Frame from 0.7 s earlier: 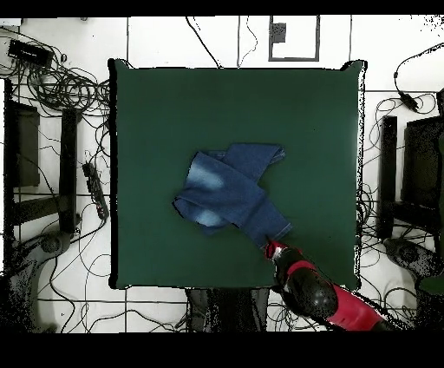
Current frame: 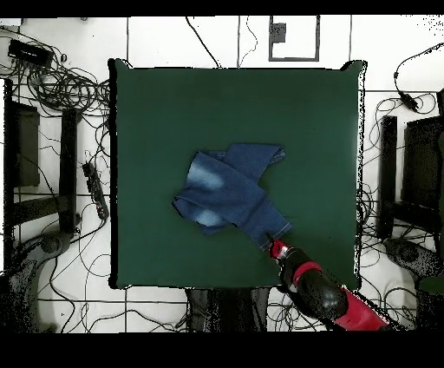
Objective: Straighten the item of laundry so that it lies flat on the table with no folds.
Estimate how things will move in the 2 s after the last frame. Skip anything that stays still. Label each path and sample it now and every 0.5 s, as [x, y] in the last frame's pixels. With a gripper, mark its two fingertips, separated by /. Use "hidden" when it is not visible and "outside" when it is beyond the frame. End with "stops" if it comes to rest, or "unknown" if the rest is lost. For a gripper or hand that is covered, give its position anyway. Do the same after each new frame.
blue denim jeans: [233, 192] [233, 192] [233, 191] [228, 187] [222, 182]
gripper: [267, 234]/[276, 237] [266, 232]/[275, 236] [267, 232]/[272, 234] [232, 214]/[232, 214] [237, 217]/[237, 217]

